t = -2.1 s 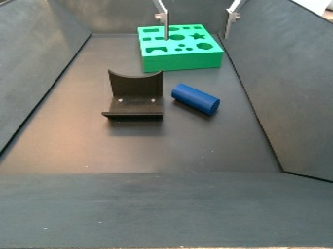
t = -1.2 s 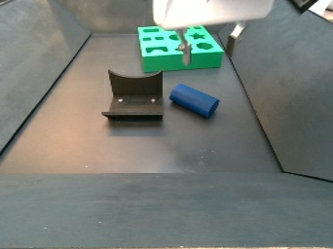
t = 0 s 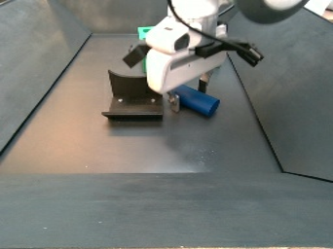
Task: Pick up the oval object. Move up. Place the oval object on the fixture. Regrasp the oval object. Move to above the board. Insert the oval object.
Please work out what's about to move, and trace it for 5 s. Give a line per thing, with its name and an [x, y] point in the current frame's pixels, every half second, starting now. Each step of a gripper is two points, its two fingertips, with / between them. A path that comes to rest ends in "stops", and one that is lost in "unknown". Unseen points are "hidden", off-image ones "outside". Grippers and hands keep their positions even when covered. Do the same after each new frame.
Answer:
blue oval peg: [195, 100] [193, 99] [191, 97] [189, 95] [191, 73] [193, 51] [196, 24] [182, 18] [163, 17] [146, 19] [133, 22]
gripper: [177, 108]/[200, 94] [182, 105]/[192, 99] [178, 103]/[189, 97] [177, 100]/[188, 94] [177, 83]/[188, 78] [177, 61]/[189, 56] [179, 32]/[192, 28] [165, 24]/[182, 23] [150, 22]/[169, 22] [136, 22]/[155, 22] [123, 25]/[143, 26]

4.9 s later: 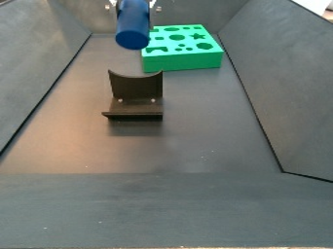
blue oval peg: [133, 22] [133, 23] [133, 24] [137, 58] [136, 82] [135, 88] stops
gripper: [124, 25]/[144, 26] [123, 23]/[144, 24] [123, 22]/[143, 23] [126, 50]/[145, 49] [127, 80]/[143, 79] [117, 84]/[153, 83] [112, 63]/[151, 61] [108, 34]/[150, 31] [110, 8]/[153, 3] [109, 10]/[152, 4] [109, 12]/[152, 5]

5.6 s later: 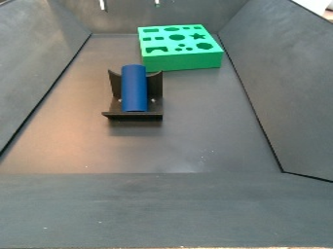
blue oval peg: [134, 88] [134, 88] [134, 88] [134, 88] [134, 88] [134, 85] [134, 67] [133, 48] hidden hidden hidden
gripper: [108, 10]/[154, 6] [108, 7]/[155, 5] [109, 12]/[155, 9] [116, 49]/[158, 44] [119, 74]/[157, 70] [125, 84]/[148, 82] [126, 64]/[144, 63] [125, 31]/[144, 31] outside outside outside

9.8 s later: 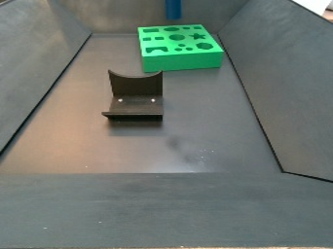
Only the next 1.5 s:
blue oval peg: [173, 2] [173, 8] [172, 15] [171, 19]
gripper: outside [167, 4]/[179, 3] [166, 8]/[177, 8] [165, 17]/[176, 16]

